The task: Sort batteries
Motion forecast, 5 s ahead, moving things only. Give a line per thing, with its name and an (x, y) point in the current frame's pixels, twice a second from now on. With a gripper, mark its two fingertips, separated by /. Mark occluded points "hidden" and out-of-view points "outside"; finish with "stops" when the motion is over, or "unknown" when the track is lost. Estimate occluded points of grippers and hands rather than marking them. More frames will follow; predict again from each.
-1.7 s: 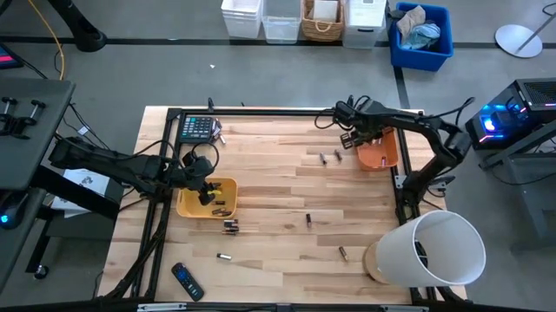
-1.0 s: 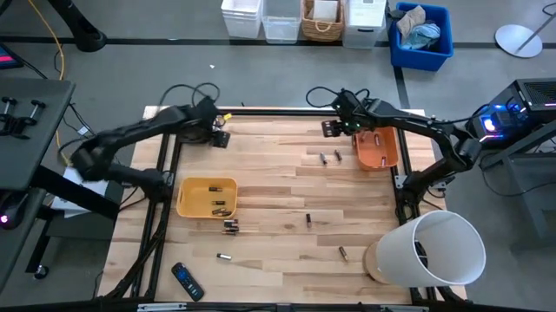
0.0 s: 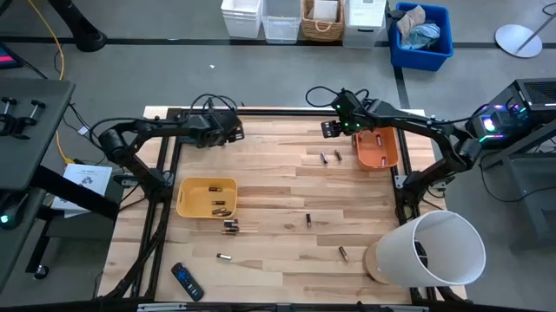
silver and black battery: hidden hidden hidden hidden hidden (346, 127) (367, 142) (385, 161) stops
robot's left gripper: (220, 138)/(229, 136) (219, 142)/(227, 139) (220, 144)/(221, 144) (254, 139)/(255, 139) (306, 130)/(307, 131) (347, 131)/(348, 131) (363, 145)/(364, 147) (359, 141)/(362, 144) (287, 88)/(295, 93) (225, 121)/(233, 125) (213, 128)/(220, 134)
robot's right gripper: (331, 132)/(340, 130) (331, 132)/(340, 129) (330, 133)/(340, 130) (324, 131)/(333, 129) (322, 101)/(329, 99) (328, 90)/(334, 90) stops

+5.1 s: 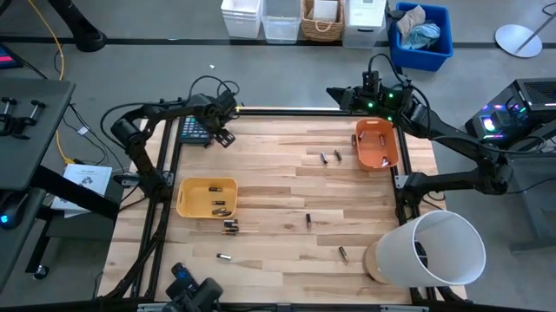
orange bin: (376, 146) (376, 146) (376, 146) (376, 146) (376, 146) (376, 146) (376, 146) (376, 146) (377, 146) (367, 144) (358, 142)
silver and black battery: (385, 161) (385, 161) (385, 161) (385, 161) (385, 161) (385, 161) (385, 161) (385, 161) (385, 161) (376, 159) (366, 157)
silver and black battery: hidden hidden hidden hidden (349, 149) (338, 163) (322, 183) (313, 201) (310, 210) stops
dark battery: hidden hidden hidden hidden (242, 127) (247, 127) (254, 129) (262, 131) (270, 131) (277, 133) (285, 134)
black and copper battery: (208, 144) (208, 145) (206, 152) (203, 161) (198, 171) hidden hidden hidden (198, 174) (200, 171) (202, 165)
black and copper battery: (354, 140) (354, 140) (354, 140) (354, 140) (354, 140) (354, 140) (354, 140) (354, 140) hidden hidden (305, 146)
robot's left gripper: (214, 131)/(220, 137) (216, 133)/(221, 139) (219, 145)/(220, 145) (264, 147)/(265, 148) (340, 152)/(340, 153) (365, 140)/(369, 145) (329, 154)/(332, 160) (290, 155)/(290, 159) (259, 151)/(259, 151) (255, 152)/(255, 152) (256, 148)/(256, 148)
robot's right gripper: (327, 89)/(332, 89) (324, 94)/(329, 93) (324, 94)/(329, 93) (325, 91)/(330, 91) (326, 88)/(331, 89) (327, 82)/(331, 82) (323, 88)/(327, 88) (336, 122)/(340, 121) (368, 137)/(368, 137) (352, 144)/(352, 144) (341, 141)/(341, 141)

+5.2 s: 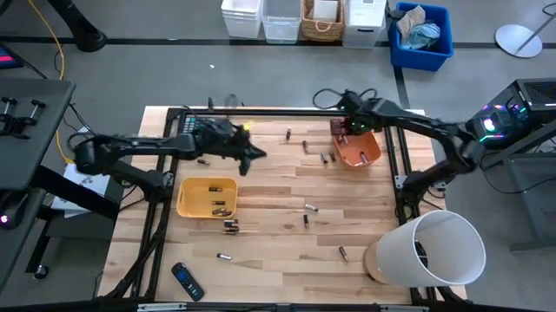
silver and black battery: (311, 208) (311, 207) (312, 204) (323, 194) (339, 179) (356, 164) stops
dark battery: (288, 134) (296, 136) (303, 138) (310, 139) (316, 140) (322, 141) (326, 142) stops
black and copper battery: (203, 162) hidden hidden hidden hidden (209, 144) stops
black and copper battery: (305, 146) (280, 150) (257, 154) (240, 157) (225, 160) (210, 163) (200, 165) (193, 166) stops
robot's left gripper: (267, 156)/(267, 156) (311, 196)/(309, 203) (315, 201)/(312, 211) (313, 204)/(313, 206) (335, 140)/(336, 141) (331, 134)/(335, 144) (244, 105)/(250, 110) (213, 121)/(219, 123) (213, 121)/(219, 123) (214, 127)/(219, 130) (236, 135)/(237, 135)
robot's right gripper: (348, 130)/(348, 130) (345, 124)/(345, 124) (342, 127)/(342, 127) (342, 127)/(342, 127) (339, 124)/(339, 124) (335, 116)/(335, 116) (334, 114)/(334, 114) stops

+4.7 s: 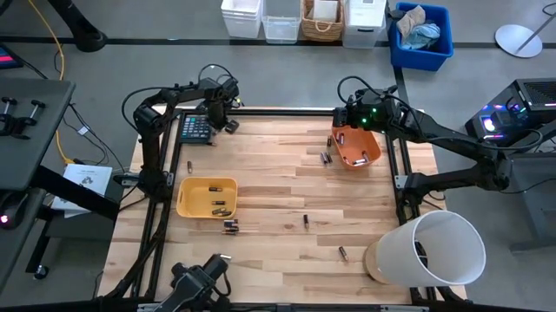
silver and black battery: (214, 129) hidden hidden hidden (350, 159) stops
robot's left gripper: (217, 132)/(218, 133) (265, 132)/(266, 133) (330, 145)/(331, 146) (351, 142)/(355, 147) (315, 140)/(318, 146) (265, 168)/(266, 172) (223, 229)/(218, 240) (226, 252)/(222, 266) (223, 251)/(222, 257) (247, 218)/(247, 219) (294, 129)/(295, 131)
robot's right gripper: (333, 111)/(333, 111) (331, 108)/(331, 108) (326, 88)/(326, 88) (325, 84)/(325, 84) (325, 85)/(325, 85) (316, 102)/(316, 102) (307, 120)/(309, 119) (310, 127)/(312, 125) (312, 129)/(313, 128) (316, 128)/(318, 126) (319, 101)/(320, 100)

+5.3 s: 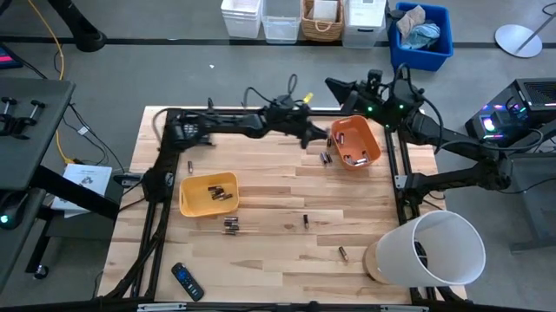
silver and black battery: (328, 133) hidden (352, 154) stops
black and copper battery: (343, 254) (343, 254) (343, 254) (343, 254) (343, 254) (343, 254) (343, 254) hidden hidden hidden (217, 201)
robot's left gripper: (327, 136)/(328, 136) (351, 130)/(353, 137) (311, 122)/(312, 128) (276, 78)/(276, 88) (241, 61)/(244, 69) (242, 65)/(242, 72) (232, 87)/(233, 91) (220, 87)/(220, 93) (213, 84)/(213, 89) (202, 87)/(200, 92) (189, 85)/(187, 90)
robot's right gripper: (326, 80)/(327, 79) (328, 76)/(329, 76) (322, 89)/(323, 88) (320, 161)/(324, 156) (338, 218)/(343, 210) (339, 257)/(346, 250) (340, 259)/(348, 253) (344, 255)/(348, 251) (292, 175)/(293, 174) (227, 182)/(227, 180) (221, 198)/(221, 187)

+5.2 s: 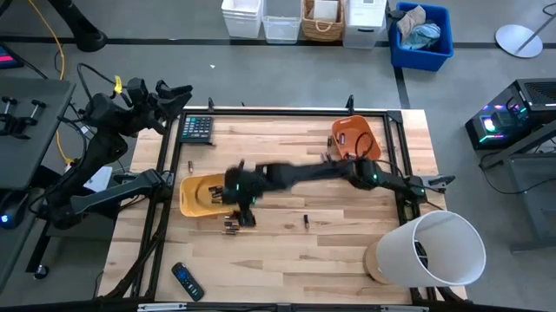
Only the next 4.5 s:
black and copper battery: (229, 232) hidden hidden hidden hidden (222, 195) stops
robot's left gripper: (192, 87)/(192, 93) (194, 88)/(193, 94) (198, 93)/(197, 97) (197, 92)/(196, 96) (197, 91)/(196, 95) (197, 91)/(197, 95) (210, 97)/(209, 101) (230, 94)/(230, 97) (241, 94)/(241, 96) (239, 92)/(239, 94)
robot's right gripper: (229, 216)/(227, 204) (229, 243)/(228, 232) (229, 240)/(229, 230) (236, 238)/(236, 236) (216, 192)/(216, 189) (220, 191)/(223, 180) (280, 160)/(283, 149) (317, 161)/(326, 156) (318, 161)/(324, 157) (314, 163)/(316, 162)

